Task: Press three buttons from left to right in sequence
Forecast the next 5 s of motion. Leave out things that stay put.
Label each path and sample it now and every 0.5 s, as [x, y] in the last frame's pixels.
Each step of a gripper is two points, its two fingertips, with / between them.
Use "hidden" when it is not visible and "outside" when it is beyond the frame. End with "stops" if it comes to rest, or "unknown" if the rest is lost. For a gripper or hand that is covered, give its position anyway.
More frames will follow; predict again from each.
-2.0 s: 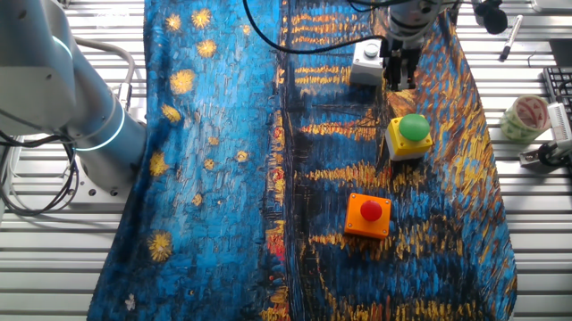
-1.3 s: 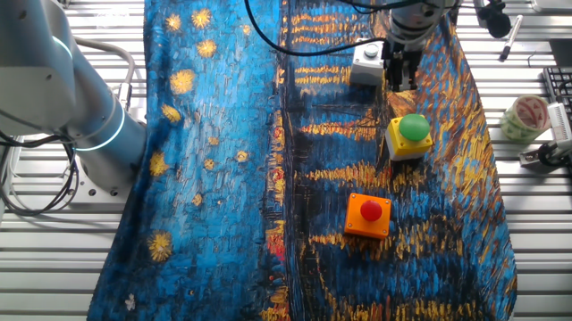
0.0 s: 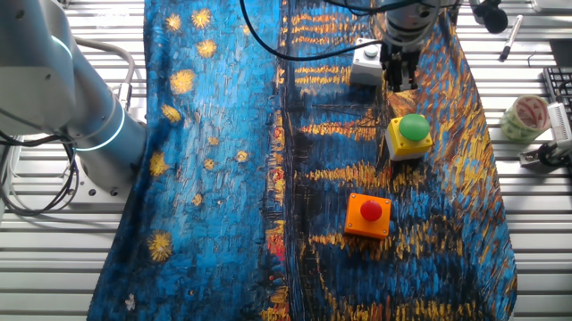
gripper: [393, 90]/[393, 90] [393, 90]/[393, 90] [393, 90]/[393, 90] [393, 90]/[393, 90] [393, 90]/[393, 90] [393, 89]/[393, 89] [391, 90]/[391, 90] [377, 92]/[377, 92] [377, 76]/[377, 76] [377, 72]/[379, 76] [379, 61]/[381, 68]

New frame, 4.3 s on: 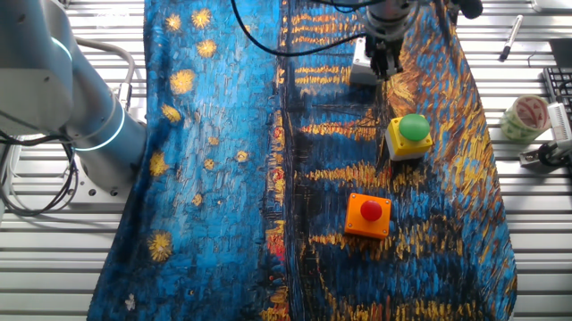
gripper: [379, 75]/[379, 75] [378, 65]/[380, 73] [378, 60]/[381, 68] [377, 55]/[381, 70] [377, 49]/[381, 63] [377, 45]/[380, 60] [375, 46]/[378, 61] stops

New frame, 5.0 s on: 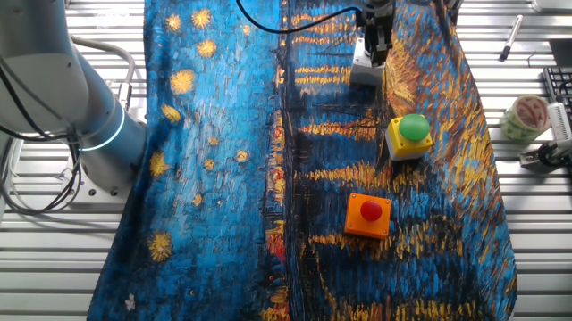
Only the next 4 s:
gripper: [373, 50]/[376, 64] [372, 50]/[375, 65] [372, 51]/[375, 66] [373, 51]/[376, 65] [375, 46]/[378, 61] [375, 33]/[378, 49] [371, 25]/[374, 41] stops

